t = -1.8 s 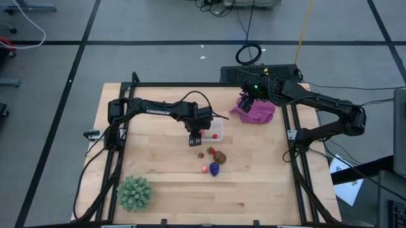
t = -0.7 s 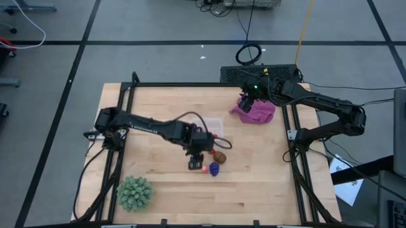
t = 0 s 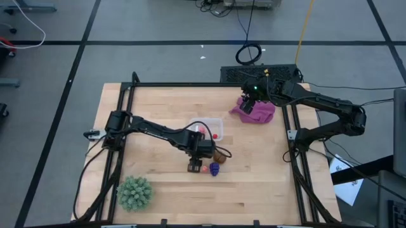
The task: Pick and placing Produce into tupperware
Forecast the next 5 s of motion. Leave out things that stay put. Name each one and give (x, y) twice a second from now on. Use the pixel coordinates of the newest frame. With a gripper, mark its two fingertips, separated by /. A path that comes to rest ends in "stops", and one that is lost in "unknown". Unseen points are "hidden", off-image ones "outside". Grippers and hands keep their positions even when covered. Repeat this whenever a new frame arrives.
robot's left gripper: (201, 152)/(200, 161) (203, 149)/(202, 159) (203, 152)/(201, 161) (202, 154)/(201, 160) (199, 154)/(199, 160) (204, 125)/(204, 131) (209, 120)/(209, 126) (210, 130)/(210, 135) (210, 131)/(210, 136) (208, 125)/(208, 133) (199, 113)/(200, 122)
robot's right gripper: (243, 95)/(246, 89) (242, 94)/(246, 88) (242, 94)/(246, 88) (242, 94)/(246, 88) (242, 94)/(246, 88) (243, 95)/(247, 89) (245, 93)/(249, 87) (247, 90)/(251, 84) (248, 86)/(252, 81) stops

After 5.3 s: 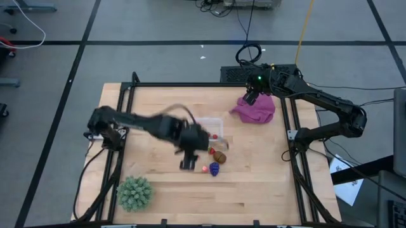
robot's left gripper: (201, 147)/(199, 156) (204, 164)/(202, 173) (207, 164)/(206, 173) (203, 166)/(203, 175) (207, 167)/(206, 176) (205, 166)/(204, 175) (203, 168)/(203, 172) (199, 142)/(199, 148) (200, 124)/(200, 129) (203, 128)/(203, 133) (204, 127)/(204, 133)

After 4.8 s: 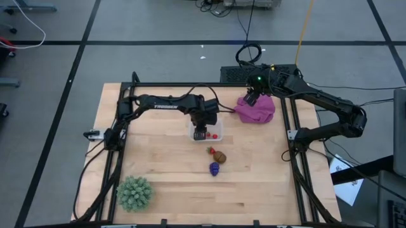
robot's left gripper: (203, 128)/(203, 132) (204, 125)/(203, 133) (204, 136)/(203, 145) (212, 151)/(216, 159) (211, 162)/(219, 168) (216, 168)/(224, 172) (210, 165)/(218, 169) stops
robot's right gripper: (248, 87)/(253, 82) (248, 87)/(253, 82) (249, 88)/(253, 82) (251, 90)/(255, 85) (259, 91)/(263, 85) (261, 88)/(264, 82) stops

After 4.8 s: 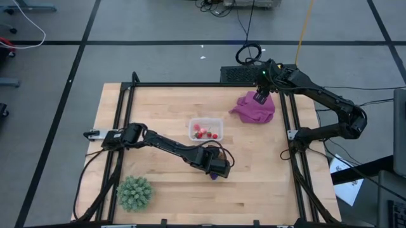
robot's left gripper: (211, 165)/(219, 168) (210, 167)/(219, 170) (208, 164)/(216, 168) (209, 163)/(217, 168) (209, 163)/(217, 168) (209, 163)/(216, 169) (209, 163)/(217, 168) (208, 162)/(218, 170) (218, 165)/(227, 173) (207, 171)/(216, 178) (205, 173)/(216, 175)

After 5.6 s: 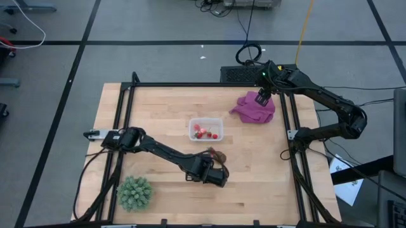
robot's left gripper: (205, 176)/(216, 176) (206, 174)/(217, 173) (207, 172)/(218, 171) (207, 170)/(218, 170) (209, 171)/(219, 171) (209, 171)/(218, 172) (209, 171)/(218, 171) (212, 166)/(221, 167) (208, 139)/(217, 141) (204, 122)/(213, 124) (201, 129)/(209, 132)

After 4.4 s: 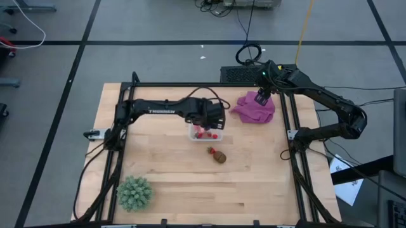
purple grape bunch: (207, 125) (206, 129) (206, 132) (207, 132) (208, 133) (208, 133) hidden hidden hidden (209, 135) (209, 135)
robot's left gripper: (205, 122)/(214, 124) (201, 129)/(210, 131) (203, 131)/(211, 133) (205, 131)/(213, 133) (205, 131)/(213, 132) (204, 131)/(214, 133) (206, 132)/(216, 135) (206, 133)/(216, 137) (209, 151)/(219, 158) (215, 154)/(217, 166) (220, 151)/(217, 163)

